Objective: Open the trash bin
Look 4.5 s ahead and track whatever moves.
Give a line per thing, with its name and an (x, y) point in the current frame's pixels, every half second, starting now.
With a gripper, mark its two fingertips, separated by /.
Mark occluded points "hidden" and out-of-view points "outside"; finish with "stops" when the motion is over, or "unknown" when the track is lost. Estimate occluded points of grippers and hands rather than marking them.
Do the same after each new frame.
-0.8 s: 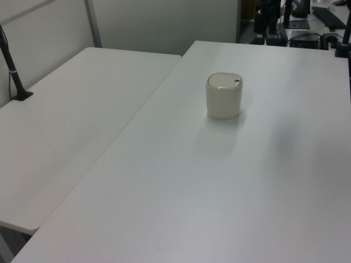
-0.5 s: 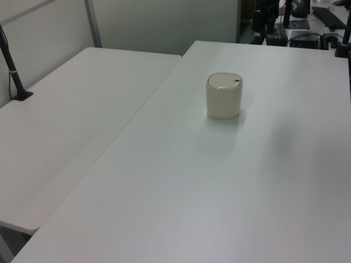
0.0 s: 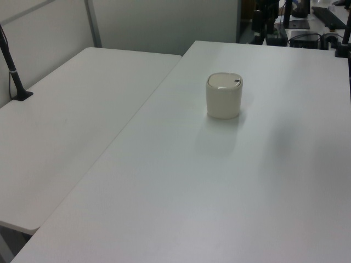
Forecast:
gripper: (269, 35)/(258, 43) (267, 34)/(256, 42) (260, 40)/(256, 44) (240, 50)/(239, 50) (229, 61)/(228, 61) (228, 68)/(228, 68) (231, 82)/(231, 82) stops

